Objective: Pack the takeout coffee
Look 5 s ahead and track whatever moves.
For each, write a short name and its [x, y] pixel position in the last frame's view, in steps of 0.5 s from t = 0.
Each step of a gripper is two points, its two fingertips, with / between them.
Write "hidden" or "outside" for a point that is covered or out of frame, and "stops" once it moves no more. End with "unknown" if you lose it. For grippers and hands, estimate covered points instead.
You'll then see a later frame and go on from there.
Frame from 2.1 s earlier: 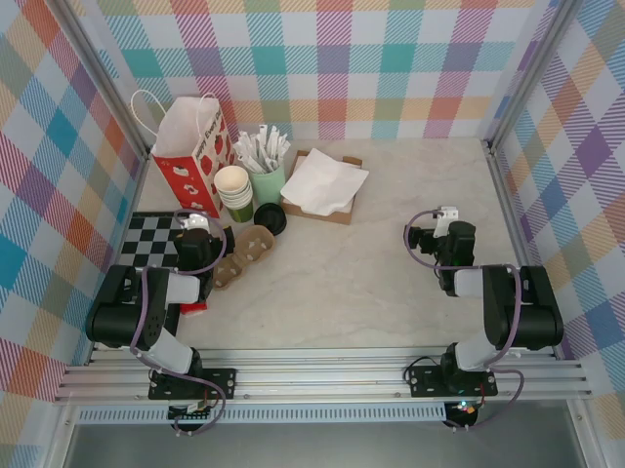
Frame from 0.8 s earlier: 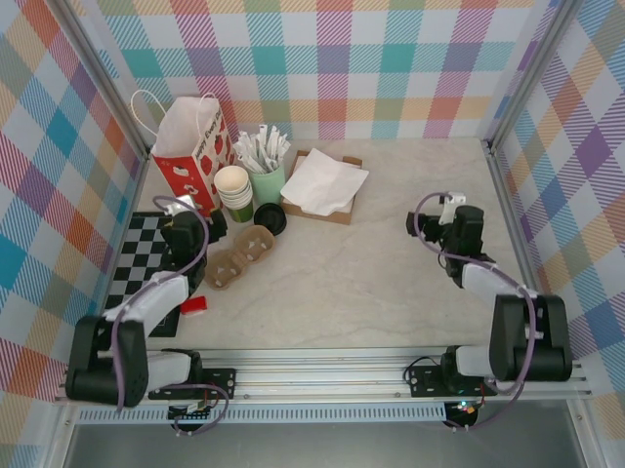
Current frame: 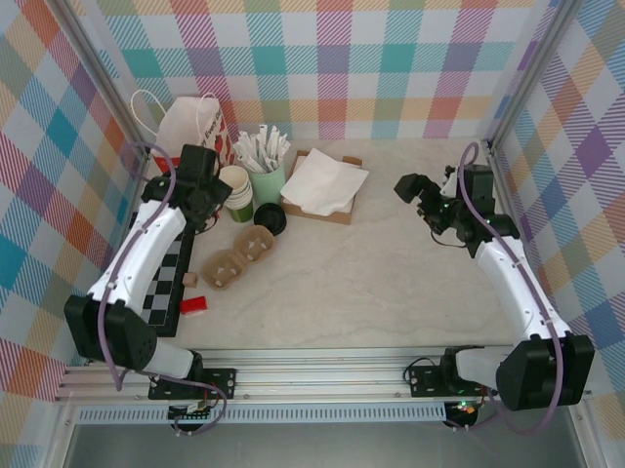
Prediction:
green paper cup: [234, 186] [234, 186] [234, 186] [234, 187] [232, 179] [243, 179] [258, 183] [294, 215] [327, 249] [327, 254] [326, 254]
robot's left gripper: [204, 216]/[221, 194] [214, 199]/[225, 183] [219, 195]/[224, 188] [219, 191]/[219, 191] [217, 183]/[217, 183] [203, 170]/[203, 170] [213, 169]/[213, 169] [300, 233]/[300, 233] [311, 239]/[311, 239] [310, 243]/[315, 244] [287, 231]/[321, 233]
robot's right gripper: [397, 188]/[418, 210] [386, 195]/[409, 215] [385, 200]/[409, 219] [386, 202]/[411, 220] [387, 203]/[413, 221] [388, 203]/[413, 220] [388, 200]/[414, 217] [380, 213]/[407, 228] [373, 224]/[400, 238] [372, 227]/[399, 240] [377, 221]/[406, 234]

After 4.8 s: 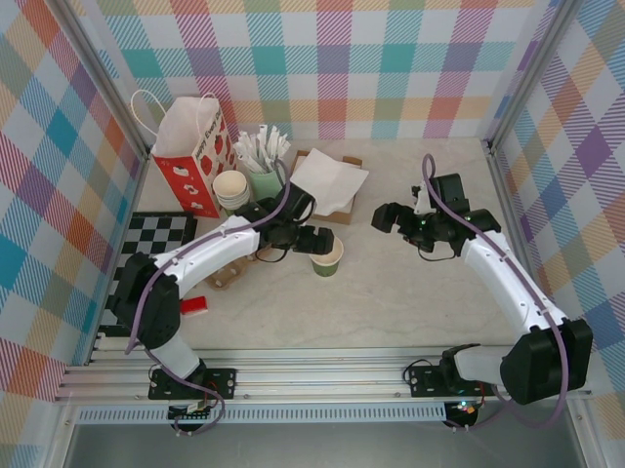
black plastic lid: hidden hidden hidden hidden hidden hidden hidden [270, 211] [269, 204] [285, 205] [302, 210]
brown cardboard cup carrier: [238, 256] [238, 256] [238, 256] [239, 257] [239, 257] [239, 258] [240, 258] [244, 258] [254, 254] [261, 252] [262, 252]
robot's left gripper: [295, 241]/[326, 245] [273, 219]/[306, 213] [275, 224]/[289, 222] [279, 217]/[288, 216] [280, 216]/[285, 215] [279, 217]/[282, 217] [279, 214]/[280, 214] [281, 209]/[281, 209] [283, 191]/[283, 191] [294, 205]/[294, 205] [318, 226]/[318, 226]
robot's right gripper: [374, 223]/[403, 236] [379, 219]/[409, 232] [379, 218]/[409, 231] [379, 218]/[408, 230] [379, 218]/[409, 230] [379, 217]/[409, 230] [379, 217]/[409, 230] [379, 217]/[409, 230] [375, 214]/[402, 226] [367, 213]/[393, 221] [349, 197]/[366, 206]

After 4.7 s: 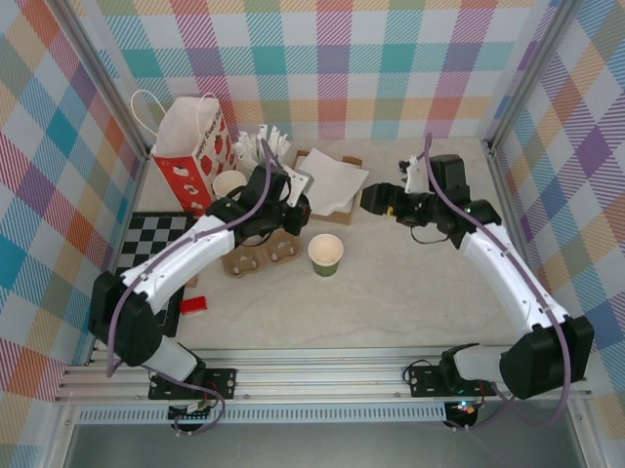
black plastic lid: [296, 210] [306, 210] [316, 210] [326, 211] [329, 210] [331, 202] [329, 200] [325, 201] [317, 209] [312, 214] [311, 214]
robot's left gripper: [306, 212]/[306, 212] [321, 228]/[321, 228] [327, 231]/[327, 231] [329, 233]/[329, 233] [331, 229]/[331, 231] [311, 205]/[328, 238] [249, 178]/[278, 171] [280, 184]/[294, 178] [290, 210]/[294, 211] [296, 214]/[300, 217] [294, 214]/[296, 215]
robot's right gripper: [359, 201]/[381, 209] [343, 200]/[358, 208] [325, 211]/[338, 216] [329, 212]/[336, 213] [333, 210]/[338, 210] [342, 198]/[345, 197] [341, 181]/[342, 178] [329, 205]/[329, 204] [321, 219]/[321, 218] [315, 215]/[315, 215] [314, 214]/[314, 214]

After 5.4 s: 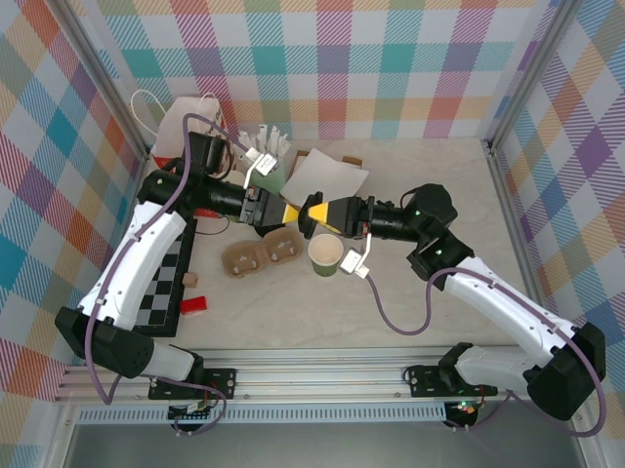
black plastic lid: [311, 214] [310, 215] [309, 214] [307, 212] [305, 210] [304, 211] [304, 221] [305, 232] [314, 245] [324, 248] [326, 250]
robot's left gripper: [295, 214]/[297, 216] [294, 213]/[297, 215] [289, 205]/[292, 205] [294, 213]/[296, 211] [299, 210]/[300, 209] [300, 214]/[300, 214] [299, 216]/[299, 216] [286, 225]/[286, 225] [304, 239]/[304, 239] [312, 244]/[312, 244] [315, 246]/[315, 246]
robot's right gripper: [310, 214]/[311, 213] [309, 214]/[309, 213] [309, 209]/[309, 208] [308, 204]/[308, 204] [305, 202]/[305, 201] [304, 202]/[304, 202] [308, 210]/[311, 198] [345, 215]/[378, 191] [348, 242]/[373, 256] [344, 245]/[358, 255] [342, 249]/[354, 258]

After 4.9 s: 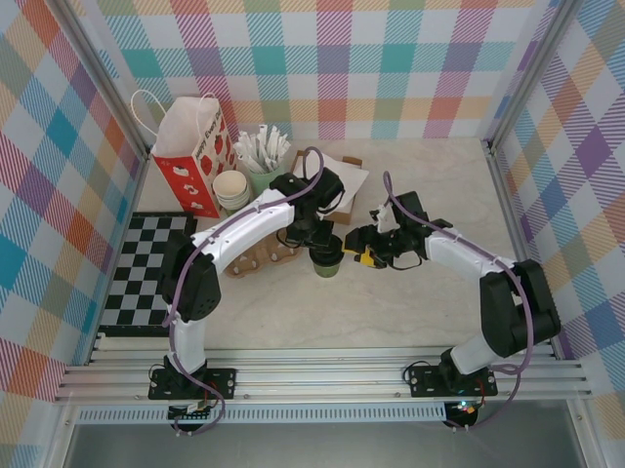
black plastic lid: [326, 250] [326, 250] [327, 250] [330, 251] [339, 252] [339, 251] [338, 249] stops
robot's left gripper: [315, 246]/[315, 246] [316, 245]/[316, 245] [316, 247]/[316, 247] [322, 244]/[322, 244] [330, 243]/[330, 243] [331, 245]/[331, 245] [329, 244]/[329, 244] [326, 243]/[326, 243] stops
robot's right gripper: [342, 249]/[355, 258] [342, 249]/[353, 257] [342, 252]/[351, 259] [346, 242]/[359, 255] [354, 246]/[362, 255] [354, 247]/[360, 254] [353, 235]/[366, 250] [350, 256]/[367, 272] [348, 253]/[363, 269] [343, 253]/[358, 268] [344, 255]/[359, 272]

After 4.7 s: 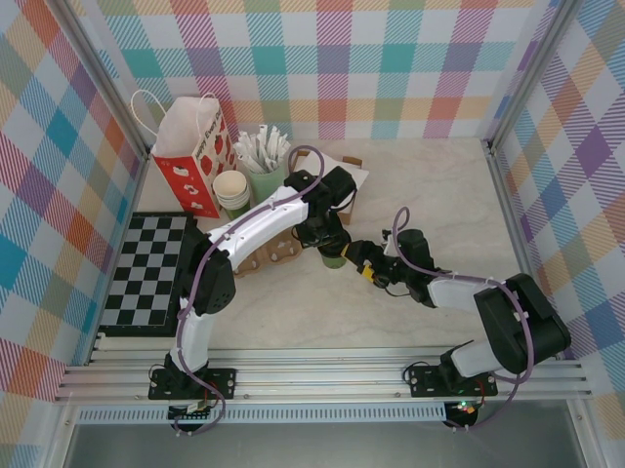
green paper cup: [334, 249] [335, 256] [336, 263] [337, 267] [337, 268] [338, 266] [338, 261] stops
black plastic lid: [334, 243] [335, 250] [336, 258] [337, 262] [337, 263] [338, 262] [338, 256] stops
robot's left gripper: [323, 243]/[323, 243] [325, 240]/[325, 240] [333, 243]/[333, 243] [331, 251]/[331, 251] [331, 252]/[331, 252] [330, 252]/[330, 252] [330, 246]/[330, 246] [326, 249]/[326, 249] [323, 249]/[328, 250] [312, 236]/[340, 240] [254, 247]/[290, 238]
robot's right gripper: [343, 254]/[358, 269] [353, 245]/[369, 264] [359, 236]/[371, 254] [357, 246]/[367, 261] [351, 253]/[359, 266] [350, 254]/[358, 267] [355, 243]/[369, 262] [352, 254]/[367, 274] [352, 257]/[368, 277] [353, 254]/[371, 271] [340, 252]/[366, 249]

